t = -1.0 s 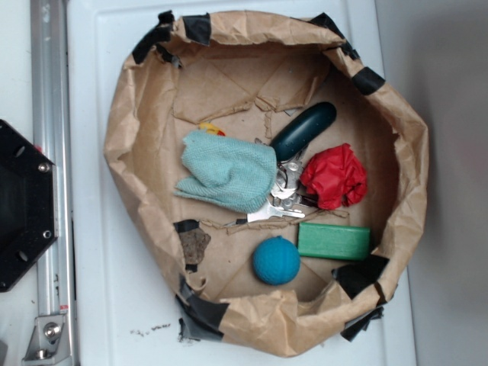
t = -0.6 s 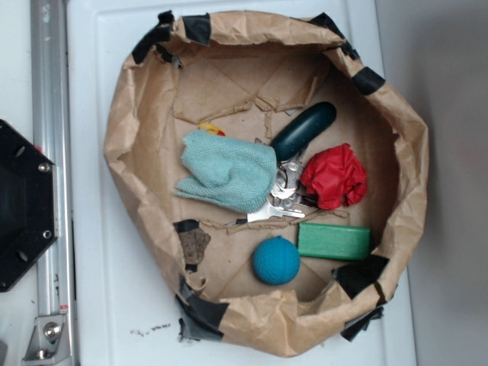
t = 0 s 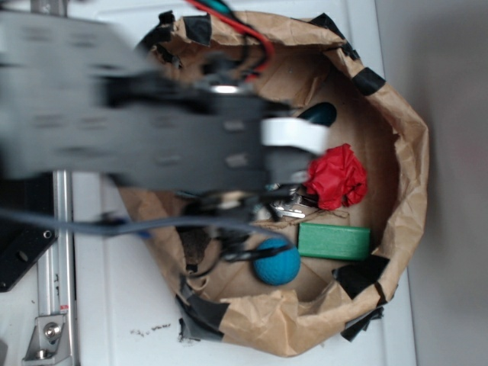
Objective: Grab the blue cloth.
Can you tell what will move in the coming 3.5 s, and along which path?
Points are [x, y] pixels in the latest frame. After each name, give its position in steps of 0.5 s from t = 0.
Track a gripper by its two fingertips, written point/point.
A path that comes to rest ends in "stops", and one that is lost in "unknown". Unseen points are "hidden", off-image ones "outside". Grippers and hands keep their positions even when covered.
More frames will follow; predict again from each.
light blue cloth: [227, 171] [223, 175] [201, 178] [197, 177] [194, 176] hidden [193, 162] [204, 134]
dark green toy cucumber: [303, 131] hidden [347, 116] stops
crumpled red paper: [335, 177] [341, 182] [345, 195] stops
blue ball: [276, 261] [272, 263] [255, 277] [281, 284] [308, 291] [306, 288] [291, 278] [289, 276]
black robot gripper: [227, 111]/[229, 211] [280, 127]/[281, 214] [236, 133]/[236, 223] [224, 132]/[222, 222] [212, 132]/[208, 221] [203, 159]/[201, 199] [204, 157]/[203, 182] [225, 125]/[224, 153]

